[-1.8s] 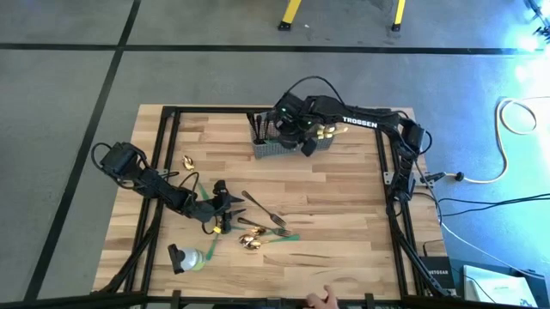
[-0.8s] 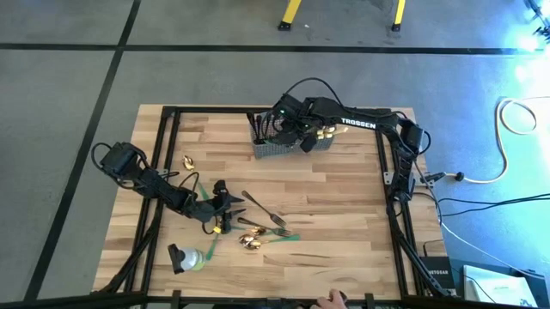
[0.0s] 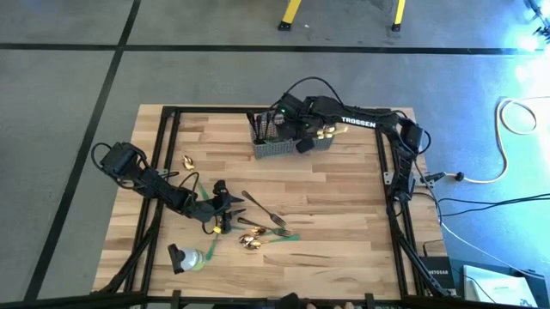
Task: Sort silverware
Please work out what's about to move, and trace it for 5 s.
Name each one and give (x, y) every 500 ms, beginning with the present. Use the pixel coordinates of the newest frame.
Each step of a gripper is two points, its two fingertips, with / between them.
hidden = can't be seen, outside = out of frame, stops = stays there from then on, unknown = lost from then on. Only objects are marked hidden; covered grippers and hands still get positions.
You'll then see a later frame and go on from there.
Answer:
robot's right gripper: (289, 133)/(288, 128) (292, 139)/(290, 130) (291, 142)/(290, 133) (297, 144)/(295, 135) (296, 143)/(294, 135) (295, 141)/(294, 137) (292, 140)/(292, 140) (291, 135)/(291, 135) (298, 132)/(298, 132) (302, 127)/(302, 127) (311, 127)/(311, 127)

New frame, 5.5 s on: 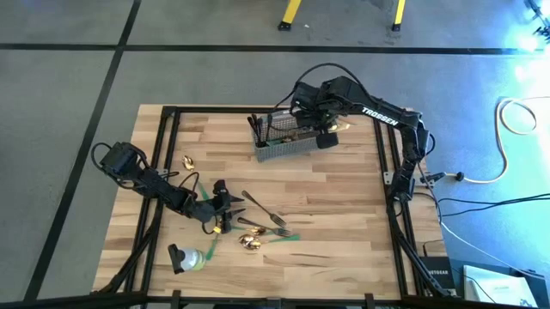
dark metal fork: (265, 209) (265, 209) (265, 209) (265, 209) (265, 209) (265, 209) (265, 209) (264, 209) (263, 207) (260, 194) (253, 161)
robot's left gripper: (244, 201)/(246, 208) (244, 201)/(246, 208) (244, 201)/(245, 208) (244, 201)/(245, 208) (244, 201)/(245, 208) (244, 201)/(245, 208) (244, 200)/(245, 207) (244, 198)/(245, 206) (245, 198)/(246, 206) (248, 213)/(248, 221) (247, 192)/(249, 200)
robot's right gripper: (317, 124)/(317, 124) (322, 129)/(322, 128) (313, 129)/(312, 118) (282, 185)/(279, 174) (270, 205)/(272, 195) (265, 204)/(268, 194) (264, 212)/(267, 202) (264, 212)/(267, 203) (266, 209)/(267, 208) (263, 193)/(263, 193) (259, 165)/(259, 165)

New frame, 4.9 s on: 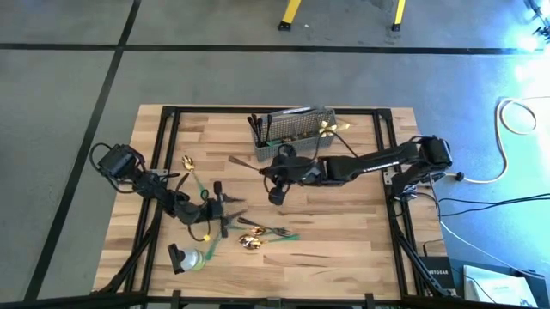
dark metal fork: (253, 168) (249, 133) (250, 124) (252, 119) (252, 122) (251, 134) (254, 141) stops
robot's left gripper: (247, 202)/(248, 210) (245, 144)/(249, 149) (250, 119)/(250, 119) (250, 109)/(250, 109) (251, 108)/(251, 108) (252, 111)/(252, 111) (231, 105)/(231, 105) (247, 181)/(247, 181) (259, 199)/(259, 208) (255, 208)/(255, 220) (256, 212)/(255, 224)
robot's right gripper: (260, 172)/(260, 172) (256, 139)/(256, 139) (257, 128)/(257, 128) (257, 126)/(257, 126) (249, 125)/(249, 125) (252, 127)/(252, 127) (250, 130)/(253, 124) (247, 146)/(248, 139) (266, 200)/(264, 192) (277, 226)/(277, 219) (273, 231)/(273, 224)

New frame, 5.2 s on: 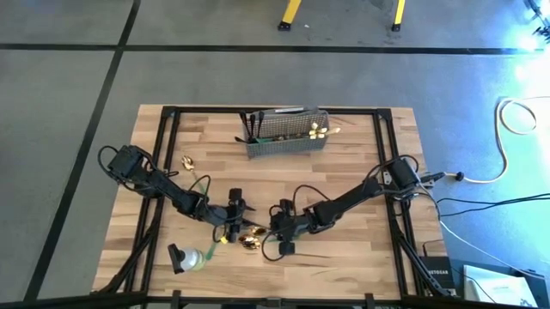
dark metal fork: (265, 227) (265, 227) (265, 227) (264, 227) (263, 225) (261, 222) (262, 215) (270, 209) (268, 199) (250, 159) (246, 119)
gold spoon with green handle: (260, 235) (260, 235) (260, 235) (259, 234) (259, 233) (260, 231) (266, 225) stops
robot's left gripper: (256, 211)/(254, 223) (255, 211)/(254, 223) (255, 211)/(254, 223) (256, 208)/(255, 220) (256, 208)/(255, 220) (260, 210)/(260, 223) (256, 204)/(258, 216) (246, 195)/(251, 207) (241, 194)/(247, 205) (241, 192)/(246, 201) (244, 180)/(249, 187)
robot's right gripper: (270, 232)/(270, 225) (267, 227)/(268, 221) (267, 228)/(268, 223) (266, 227)/(267, 222) (264, 227)/(264, 224) (266, 225)/(266, 225) (275, 212)/(275, 212) (275, 198)/(275, 198) (271, 189)/(271, 189) (251, 169)/(251, 169) (253, 120)/(253, 120)

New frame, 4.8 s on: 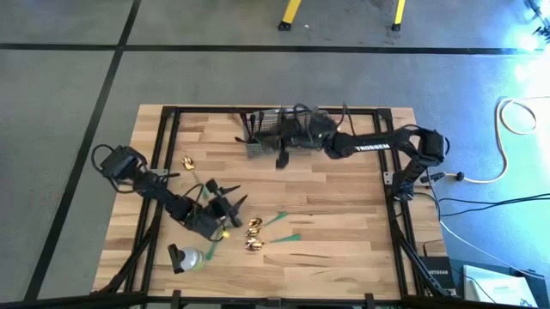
dark metal fork: (250, 133) (240, 110) (236, 107) (236, 108) (237, 110) (237, 112) (237, 114) (236, 116) (235, 117) (233, 115) (231, 111)
robot's left gripper: (242, 186)/(247, 194) (246, 182)/(246, 183) (235, 151)/(235, 151) (228, 118)/(228, 118) (235, 117)/(235, 117) (236, 115)/(236, 115) (238, 113)/(238, 113) (238, 113)/(238, 113) (239, 113)/(239, 113) (228, 115)/(228, 115) (214, 114)/(214, 114)
robot's right gripper: (253, 137)/(253, 137) (244, 115)/(244, 115) (243, 110)/(243, 110) (243, 114)/(243, 114) (243, 117)/(243, 117) (243, 120)/(243, 120) (243, 121)/(243, 121) (241, 121)/(241, 121) (239, 122)/(239, 122) (238, 117)/(238, 117) (238, 114)/(238, 114)

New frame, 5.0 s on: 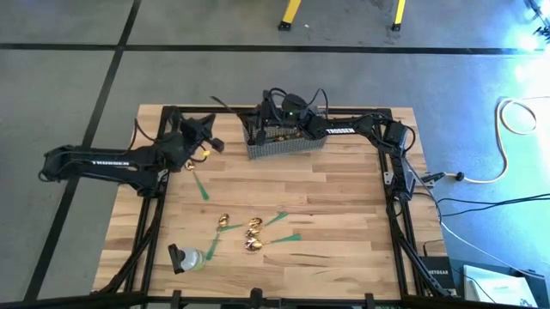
dark metal fork: (231, 111) (235, 115) (238, 118) (240, 119) (242, 121) (245, 121) stops
robot's left gripper: (214, 114)/(214, 114) (224, 107)/(224, 107) (227, 105)/(227, 105) (230, 108)/(230, 108) (231, 108)/(231, 108) (231, 110)/(231, 110) (223, 115)/(223, 115) (225, 127)/(225, 127) (224, 126)/(224, 126) (219, 123)/(219, 123) (222, 126)/(222, 126)
robot's right gripper: (238, 114)/(238, 114) (240, 119)/(240, 119) (240, 118)/(240, 118) (241, 119)/(241, 119) (240, 122)/(241, 116) (244, 112)/(245, 104) (256, 131)/(257, 123) (246, 135)/(248, 128) (244, 130)/(247, 124) (243, 127)/(243, 126) (243, 125)/(244, 124)

